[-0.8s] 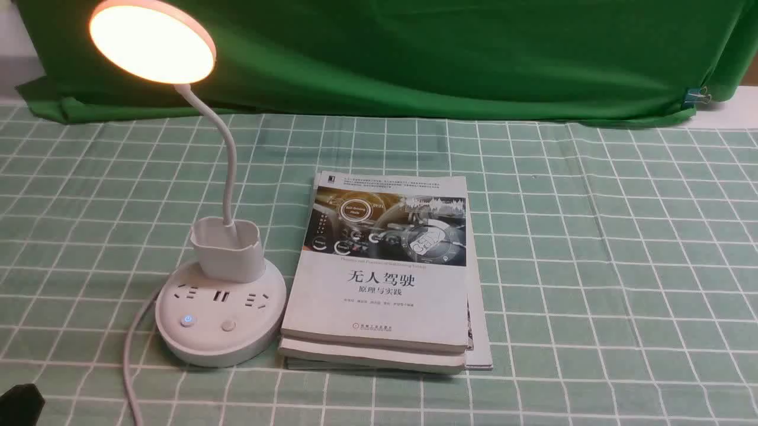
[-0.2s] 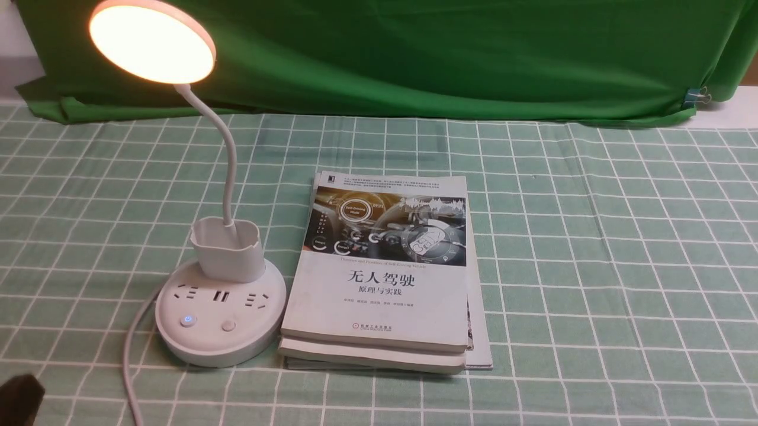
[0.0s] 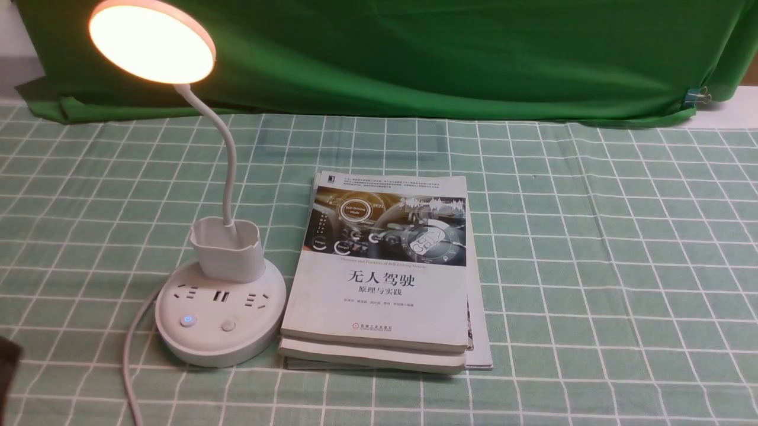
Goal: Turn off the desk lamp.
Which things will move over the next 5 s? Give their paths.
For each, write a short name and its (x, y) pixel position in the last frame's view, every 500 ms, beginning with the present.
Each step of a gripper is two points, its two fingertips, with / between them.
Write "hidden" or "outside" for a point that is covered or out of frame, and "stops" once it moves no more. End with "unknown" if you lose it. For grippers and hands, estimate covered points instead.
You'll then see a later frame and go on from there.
robot's left gripper: outside outside (119, 335)/(119, 335) (237, 329)/(237, 329) (241, 323)/(241, 323) (243, 337)/(243, 337) (230, 312)/(230, 312) (231, 325)/(231, 325) (234, 319)/(234, 319) (234, 326)/(234, 326) (234, 318)/(234, 318)

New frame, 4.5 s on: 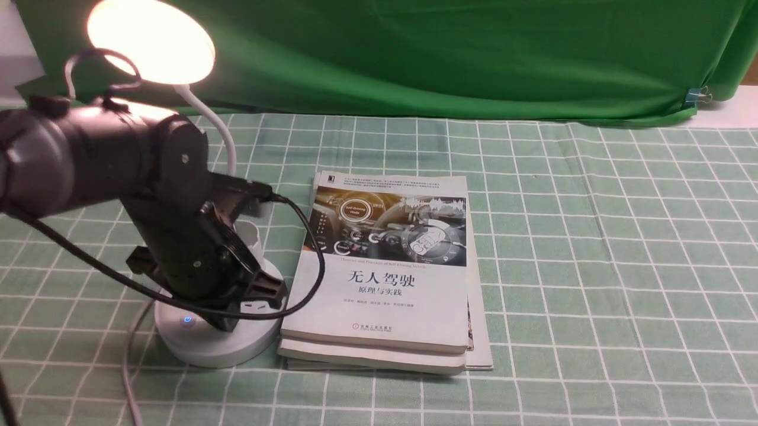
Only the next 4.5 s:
robot's left gripper: (234, 326)/(234, 326) (234, 318)/(234, 318) (233, 332)/(233, 332) (175, 300)/(175, 300) (88, 337)/(88, 337) (95, 370)/(95, 370) (25, 374)/(25, 374) (7, 403)/(7, 403) stops

